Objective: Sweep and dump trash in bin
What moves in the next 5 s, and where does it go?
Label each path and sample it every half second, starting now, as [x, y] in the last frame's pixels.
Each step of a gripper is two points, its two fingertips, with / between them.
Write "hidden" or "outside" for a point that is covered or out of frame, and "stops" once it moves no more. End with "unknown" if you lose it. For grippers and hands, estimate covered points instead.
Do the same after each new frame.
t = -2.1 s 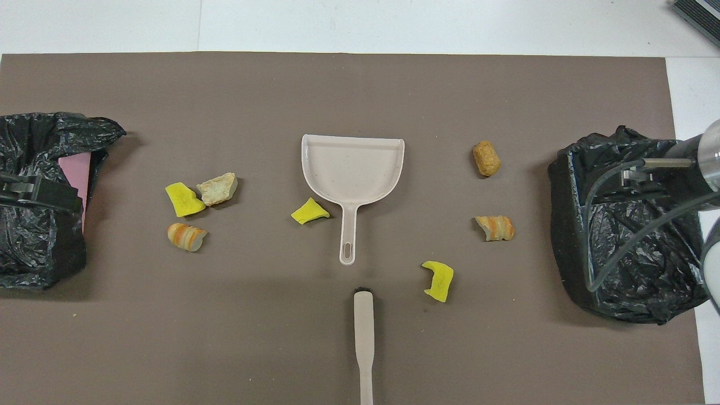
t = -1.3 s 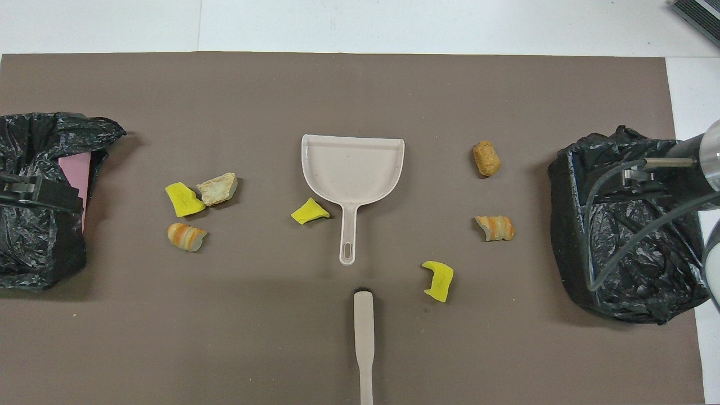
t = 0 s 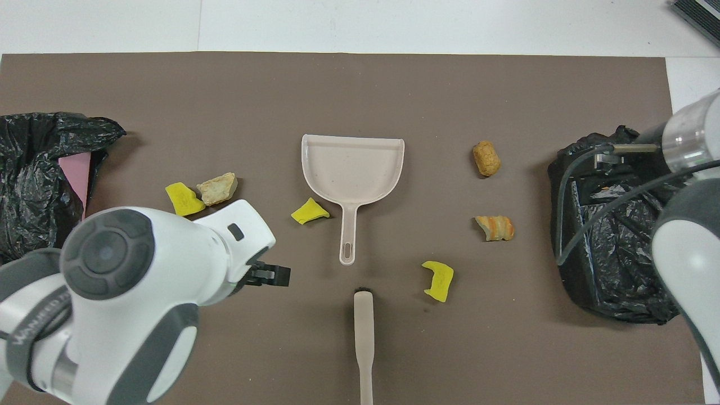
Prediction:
beige dustpan: [352, 180] [352, 180] [352, 180] [352, 180] [352, 180] [351, 180] [353, 173] [376, 162] [396, 169] [402, 198] [395, 209]
beige hand brush: [364, 352] [364, 352] [364, 352] [364, 352] [364, 352] [362, 351] [345, 343] [305, 316] [254, 288] [181, 261] [159, 259]
robot's left gripper: [277, 275]/[225, 269] [351, 331]/[304, 326] [383, 388]/[339, 380] [390, 391]/[347, 382] [386, 383]/[350, 376] [368, 379]/[357, 377] [348, 358]/[335, 358] [324, 343]/[311, 344] [267, 299]/[255, 303] [191, 273]/[178, 278] [168, 275]/[155, 278]
robot's right gripper: [628, 177]/[568, 174] [518, 181]/[464, 181] [423, 200]/[375, 200] [378, 213]/[336, 215] [376, 225]/[335, 228] [369, 226]/[341, 229] [370, 219]/[357, 223] [430, 189]/[417, 196] [452, 194]/[444, 207] [460, 192]/[460, 207] [448, 194]/[450, 208]

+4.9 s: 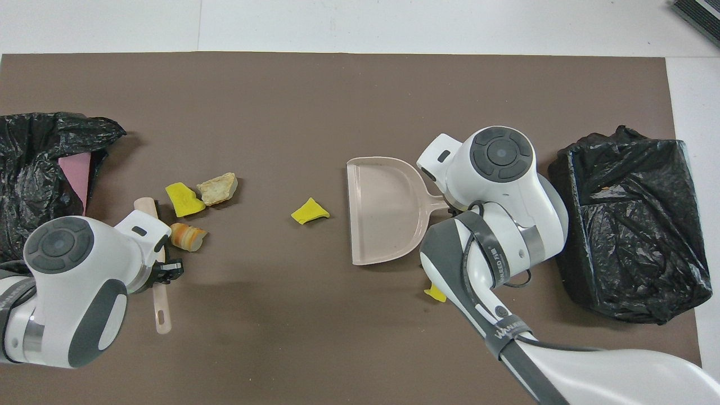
beige dustpan: [396, 209] [385, 210] [384, 210] [384, 210] [384, 210] [386, 208] [397, 197] [427, 184] [512, 177] [592, 182] [651, 208]
beige hand brush: [154, 263] [187, 233] [233, 228] [298, 242] [337, 244] [318, 245] [310, 275] [331, 325] [336, 328] stops
yellow-green sponge piece: [183, 199] [207, 185] [255, 180] [329, 210] [376, 207] [387, 203] [398, 192] [428, 181] [510, 173] [589, 177] [652, 202]
pale bread chunk: [217, 188] [237, 182] [282, 175] [344, 181] [365, 181] [368, 180] [379, 167] [409, 156] [491, 146] [565, 151] [624, 179]
orange-striped pastry piece: [187, 236] [216, 226] [259, 223] [320, 236] [360, 229] [367, 225] [377, 214] [405, 203] [484, 198] [562, 206] [626, 233]
small yellow sponge wedge: [309, 211] [309, 211] [309, 211] [351, 227] [382, 232] [389, 231] [399, 219] [429, 210] [511, 205] [592, 211] [657, 236]
robot's left gripper: [164, 277]/[152, 280] [197, 247]/[185, 250] [241, 242]/[229, 243] [307, 259]/[296, 259] [355, 263]/[344, 263] [319, 257]/[308, 259] [319, 292]/[307, 294] [346, 346]/[334, 348] [351, 344]/[329, 347] [327, 283]/[283, 288] [265, 225]/[220, 228]
robot's right gripper: [451, 194]/[453, 208] [436, 195]/[438, 208] [436, 194]/[438, 208] [436, 194]/[438, 208] [436, 194]/[438, 208] [436, 194]/[438, 207] [452, 182]/[454, 196] [478, 174]/[478, 189] [564, 163]/[565, 179] [666, 169]/[668, 185] outside

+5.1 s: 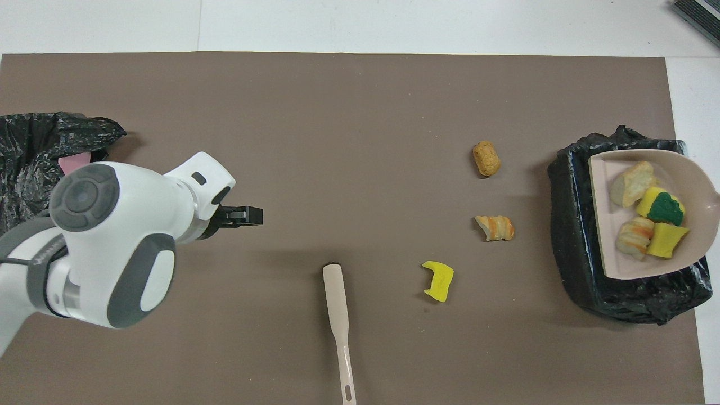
beige dustpan: [660, 213] [673, 229] [676, 236] [682, 232] [688, 232] [699, 234] [706, 233] [709, 232] [713, 231] [710, 226] [689, 208]
yellow-green sponge piece: [661, 206] [677, 222] [676, 227] [684, 221] [661, 224] [664, 222] [673, 221] [671, 221] [650, 220] [644, 216] [644, 216]
pale bread chunk: [633, 183] [647, 201] [643, 204] [648, 198] [617, 208] [606, 185] stops
orange-striped pastry piece: [636, 237] [649, 252] [644, 256] [625, 255] [604, 251] stops
small yellow sponge wedge: [667, 240] [682, 255] [678, 261] [679, 258] [673, 260] [671, 261] [646, 259] stops
robot's left gripper: [253, 218]/[208, 220] [178, 197]/[129, 194] [117, 192]/[60, 189] [82, 193]/[19, 191] stops

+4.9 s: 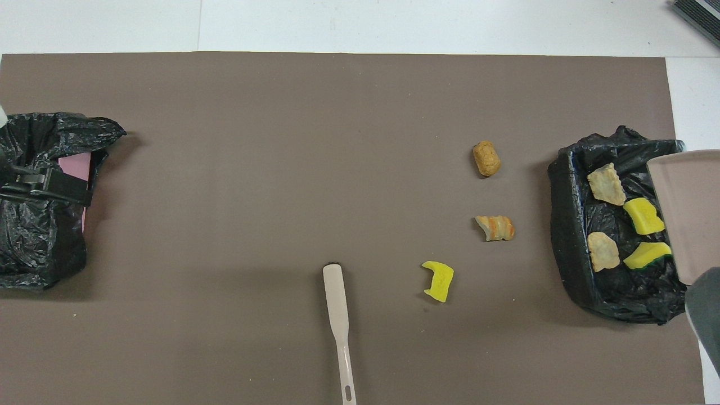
beige dustpan: [706, 218] [642, 181] [525, 151] [430, 135] [381, 129] [351, 140] [332, 153] stops
robot's left gripper: [84, 198]/[22, 195] [84, 199]/[21, 196] [87, 205]/[25, 201] [89, 211]/[27, 208] [89, 215]/[28, 211] [91, 220]/[30, 217] [94, 222]/[33, 218] [99, 222]/[39, 217] [119, 205]/[62, 198] [187, 182]/[137, 175] [278, 178]/[233, 176]
robot's right gripper: outside outside [584, 175]/[573, 190] [487, 170]/[472, 180] [418, 174]/[402, 178] [357, 187]/[343, 188] [334, 199]/[320, 199] [337, 198]/[319, 197] [353, 189]/[318, 186] [384, 251]/[336, 255] [386, 329]/[340, 339]

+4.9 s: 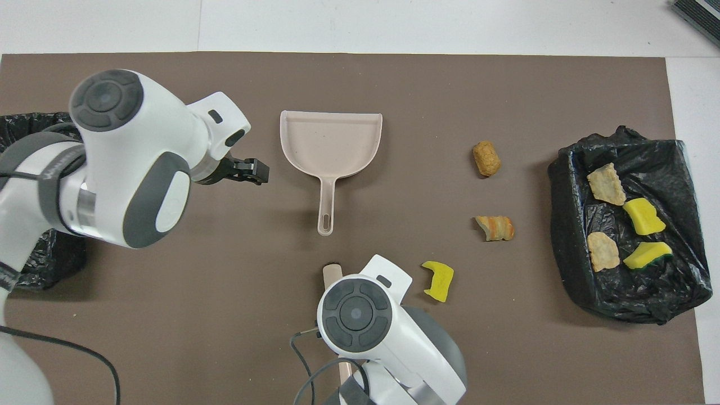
beige dustpan: [330, 156] [330, 156] [330, 156] [330, 156] [329, 156] [319, 146] [300, 160] [277, 186] [268, 221] [280, 253] [301, 266]
beige hand brush: [340, 330] [340, 330] [340, 330] [340, 330] [338, 331] [345, 328] [383, 322] [440, 315] [466, 322] [455, 321] [432, 309]
curved yellow sponge piece: [439, 280] [439, 280] [439, 280] [439, 280] [439, 280] [439, 280] [439, 280] [439, 280] [439, 280] [437, 278] [424, 270]
robot's left gripper: [257, 178]/[211, 174] [323, 189]/[280, 190] [343, 198]/[307, 199] [332, 198]/[319, 198] [337, 200]/[315, 200] [327, 196]/[314, 196] [283, 193]/[269, 189] [246, 225]/[234, 217] [221, 265]/[213, 254] [218, 282]/[213, 269] [238, 288]/[235, 273]
robot's right gripper: [385, 315]/[338, 324] [376, 351]/[332, 365] [369, 366]/[328, 381] [367, 367]/[330, 379] [356, 369]/[344, 373] [359, 369]/[346, 372] [391, 354]/[378, 355] [445, 361]/[430, 358] [473, 367]/[459, 363] [446, 365]/[434, 360] [424, 350]/[412, 345]

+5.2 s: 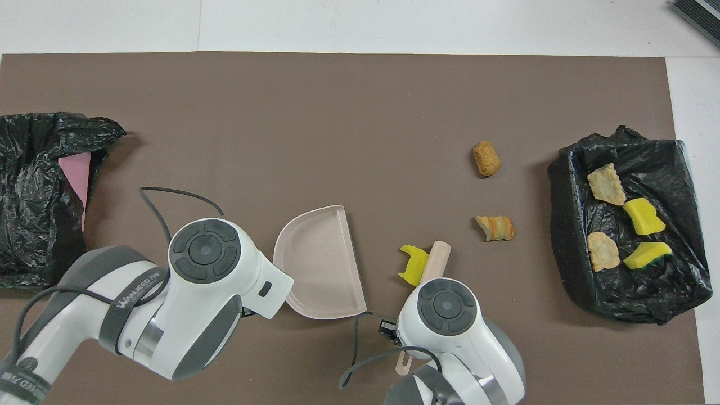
beige dustpan: [312, 267] [323, 265] [330, 260] [328, 249] [327, 238] [335, 235] [339, 238] [339, 242] [339, 243] [340, 240] [341, 235]
beige hand brush: [423, 304] [407, 305] [387, 307] [397, 282] [449, 236] [505, 191] [522, 172] [510, 176] [465, 197] [420, 227] [387, 254]
curved yellow sponge piece: [414, 264] [388, 268] [363, 272] [347, 264] [346, 252] [354, 247] [359, 250] [358, 251] [359, 253] [356, 255] [352, 259]
brown nugget: [486, 159] [486, 159] [486, 159] [486, 159] [486, 159] [486, 159] [483, 160] [478, 162] [434, 183] [388, 208] [351, 225]
robot's left gripper: [249, 286]/[246, 271] [264, 280]/[262, 266] [277, 274]/[275, 260] [271, 265]/[269, 251] [269, 251]/[266, 238] [275, 250]/[272, 237] [283, 255]/[279, 242] [283, 263]/[278, 250] [283, 266]/[279, 253] [284, 265]/[280, 252] [287, 259]/[283, 246]
robot's right gripper: [416, 345]/[403, 340] [410, 347]/[397, 345] [394, 356]/[382, 357] [400, 331]/[387, 333] [459, 282]/[446, 284] [527, 218]/[514, 221] [552, 198]/[540, 203] [535, 203]/[523, 207] [488, 220]/[477, 225] [438, 269]/[428, 276] [411, 289]/[400, 295]

